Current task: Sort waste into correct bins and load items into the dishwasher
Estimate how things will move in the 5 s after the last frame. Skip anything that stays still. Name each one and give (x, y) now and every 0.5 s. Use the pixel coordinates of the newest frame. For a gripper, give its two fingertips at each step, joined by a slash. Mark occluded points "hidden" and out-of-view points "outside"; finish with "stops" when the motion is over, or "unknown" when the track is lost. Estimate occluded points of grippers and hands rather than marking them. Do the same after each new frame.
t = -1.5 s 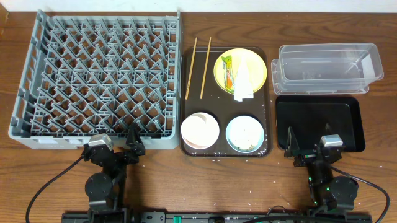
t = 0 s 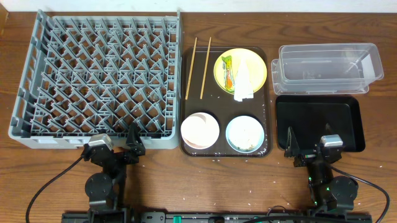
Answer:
robot's left gripper: (105, 129)/(133, 124) (105, 129)/(133, 124) (105, 129)/(133, 124) (105, 129)/(133, 124) (105, 129)/(133, 124) (105, 129)/(133, 124) (109, 127)/(137, 124) (108, 119)/(138, 119) (103, 86)/(134, 80) (110, 98)/(139, 90) (110, 98)/(140, 90)
robot's right gripper: (290, 127)/(324, 125) (290, 127)/(324, 125) (290, 127)/(324, 125) (290, 127)/(324, 125) (290, 127)/(324, 125) (290, 127)/(324, 125) (290, 127)/(324, 125) (287, 126)/(322, 117) (283, 74)/(315, 65) (231, 85)/(258, 81) (234, 75)/(251, 74)

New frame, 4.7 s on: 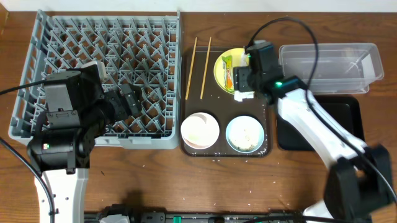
white paper napkin: (243, 81) (244, 82) (270, 78) (312, 72) stops
green and orange snack wrapper: (228, 73) (228, 73) (228, 73) (228, 73) (228, 73) (228, 73) (266, 58) (294, 65) (300, 72) stops
white cup: (195, 129) (195, 129) (195, 129) (195, 129) (195, 129) (195, 129) (195, 129) (195, 129) (195, 129) (195, 129) (204, 117)
robot's right gripper: (236, 74)/(259, 72) (240, 80)/(249, 79) (250, 61)/(250, 61) (318, 61)/(321, 64) (240, 56)/(254, 55) (223, 74)/(233, 72) (256, 52)/(256, 52) (314, 63)/(321, 70) (258, 73)/(271, 75) (206, 115)/(219, 104) (202, 126)/(206, 123)

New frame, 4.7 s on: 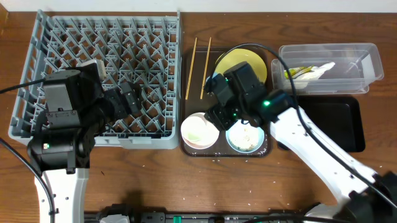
white cup: (195, 129) (210, 108) (216, 95) (209, 93) (202, 90) (197, 88) (193, 86) (172, 83) hidden (104, 121) (104, 123)
robot's left gripper: (110, 95)/(139, 88) (110, 94)/(139, 87) (144, 77)/(164, 76) (192, 93)/(197, 97) (196, 96)/(201, 102) (196, 93)/(200, 98) (195, 85)/(198, 90) (165, 86)/(175, 81) (84, 122)/(102, 107) (90, 125)/(111, 111) (107, 97)/(131, 86)
robot's right gripper: (206, 117)/(218, 107) (210, 122)/(210, 122) (231, 72)/(231, 72) (207, 85)/(207, 85) (204, 78)/(204, 78) (204, 75)/(204, 75) (204, 78)/(204, 78) (232, 57)/(241, 51) (212, 95)/(236, 88) (214, 101)/(239, 92) (217, 105)/(241, 98)

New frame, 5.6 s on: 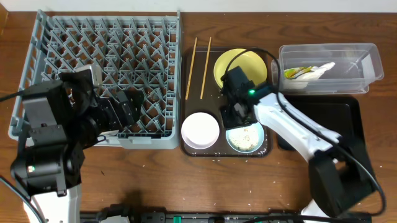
light blue bowl: (245, 134) (254, 124) (261, 109) (276, 104) (296, 107) (304, 109) (303, 109) (298, 105) (294, 104) (296, 107) (295, 107)
rice and food scraps: (246, 136) (254, 127) (262, 113) (279, 114) (303, 125) (312, 130) (311, 130) (310, 127) stops
robot's right gripper: (224, 124)/(233, 122) (238, 121)/(241, 121) (236, 118)/(236, 118) (278, 97)/(278, 97) (305, 100)/(305, 100) (302, 103)/(302, 103) (301, 104)/(301, 104) (296, 104)/(296, 104) (292, 101)/(292, 101) stops

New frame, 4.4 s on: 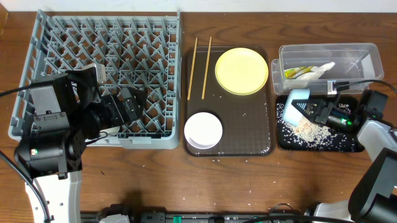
light blue bowl: (296, 107) (296, 107) (294, 105) (292, 103) (260, 111) (252, 125) stops
robot's left gripper: (116, 101)/(145, 94) (116, 101)/(145, 94) (116, 101)/(145, 94) (116, 101)/(145, 94) (116, 101)/(145, 94) (116, 101)/(145, 94) (119, 107)/(147, 98) (169, 80)/(202, 85) (182, 58)/(214, 65) (199, 64)/(215, 68) (202, 73)/(210, 76)
robot's right gripper: (293, 102)/(293, 102) (294, 102)/(294, 102) (294, 99)/(294, 99) (289, 97)/(289, 97) (250, 115)/(250, 115) (236, 135)/(243, 132) (239, 118)/(255, 114) (278, 104)/(296, 110) (345, 91)/(371, 113) (343, 94)/(370, 117) (343, 94)/(369, 117)

